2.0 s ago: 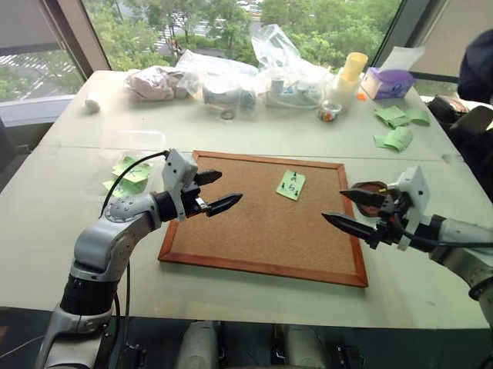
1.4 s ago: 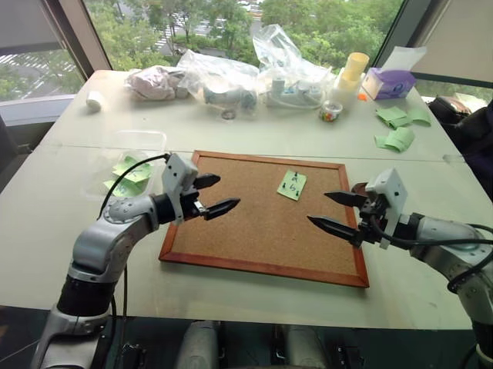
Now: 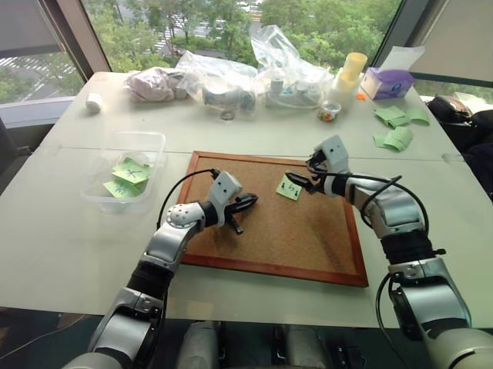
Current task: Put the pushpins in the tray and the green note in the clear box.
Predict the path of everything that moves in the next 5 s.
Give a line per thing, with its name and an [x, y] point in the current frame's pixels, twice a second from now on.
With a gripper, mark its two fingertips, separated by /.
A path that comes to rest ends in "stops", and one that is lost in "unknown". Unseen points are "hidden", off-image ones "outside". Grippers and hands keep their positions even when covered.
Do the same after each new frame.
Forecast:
dark pushpin: hidden [300, 170] [334, 140] [383, 182] [372, 188] stops
right gripper: [285, 173]/[307, 161] [295, 171]/[300, 168] [331, 140]/[335, 137] [380, 183]/[383, 180] [361, 192]/[382, 184] [297, 189]/[322, 179] [285, 198]/[301, 189] [292, 195]/[296, 192] [294, 194]/[306, 189] [285, 190]/[297, 181] [281, 196]/[292, 187]

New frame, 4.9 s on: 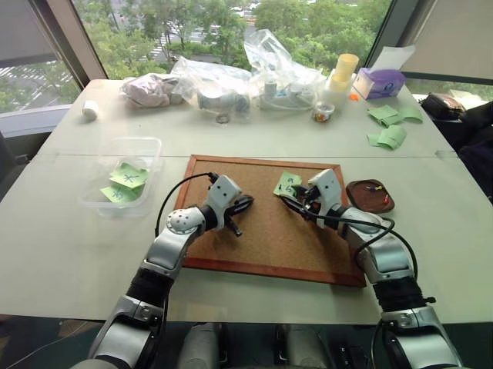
green note marked a b: [287, 186] [287, 186] [287, 184] [287, 184] [287, 184] [287, 184] [290, 178] [294, 171] [292, 176] [291, 181] [289, 182]
dark pushpin: [296, 193] [292, 193] [324, 169] [350, 184] [365, 192] [365, 192] hidden hidden hidden hidden hidden
dark pushpin: [283, 186] [283, 186] [283, 186] [283, 186] [283, 186] [283, 186] [284, 179] [285, 171] [282, 177] [281, 182] [291, 185]
left gripper: [253, 199]/[250, 196] [253, 199]/[250, 196] [255, 199]/[252, 196] [254, 199]/[251, 196] [254, 199]/[251, 196] [255, 199]/[252, 196] [254, 199]/[251, 196] [253, 199]/[250, 196] [263, 190]/[260, 187] [279, 176]/[276, 173] [284, 166]/[281, 163]
right gripper: [280, 197]/[292, 186] [288, 192]/[292, 190] [321, 168]/[325, 166] [342, 183]/[357, 179] [340, 191]/[364, 185] [282, 188]/[307, 175] [282, 180]/[297, 171] [282, 172]/[288, 168] [279, 178]/[282, 174] [277, 184]/[280, 180] [287, 186]/[289, 182]

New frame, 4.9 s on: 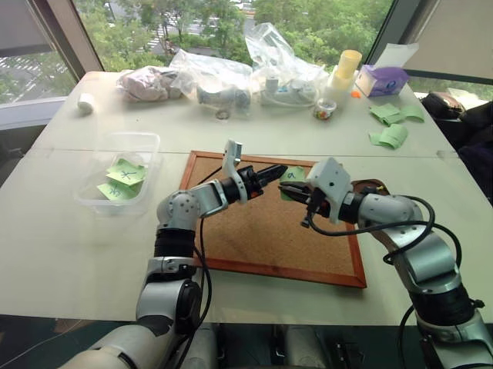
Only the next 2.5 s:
green note marked a b: [292, 184] [278, 174] [268, 170] [266, 169] [209, 136] [134, 120]
dark pushpin: [281, 186] [328, 180] [364, 183] [371, 192] hidden hidden
left gripper: [287, 168]/[284, 165] [273, 159]/[269, 156] [264, 155]/[260, 152] [262, 153]/[258, 151] [200, 123]/[196, 120] [123, 110]/[118, 107]
right gripper: [278, 188]/[280, 183] [325, 181]/[328, 177] [361, 184]/[365, 181] [363, 189]/[381, 184] [315, 183]/[339, 169] [284, 181]/[307, 161]

